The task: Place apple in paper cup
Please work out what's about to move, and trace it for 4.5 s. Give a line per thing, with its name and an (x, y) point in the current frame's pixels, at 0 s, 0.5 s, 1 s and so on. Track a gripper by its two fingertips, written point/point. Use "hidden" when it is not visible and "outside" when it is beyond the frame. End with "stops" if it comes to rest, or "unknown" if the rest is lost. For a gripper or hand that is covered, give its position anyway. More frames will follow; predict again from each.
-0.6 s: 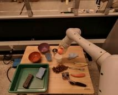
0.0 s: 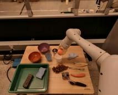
orange-red apple: (60, 52) (60, 52) (60, 52) (60, 52) (60, 52) (60, 52) (59, 52) (58, 52) (58, 52) (58, 51)
robot's right gripper: (60, 51)/(59, 51) (60, 52)/(59, 51) (60, 52)/(59, 51) (60, 52)/(59, 51) (60, 52)/(59, 51) (60, 52)/(59, 51) (58, 52)/(58, 51) (58, 53)/(56, 51) (61, 55)/(53, 49) (63, 55)/(53, 48)

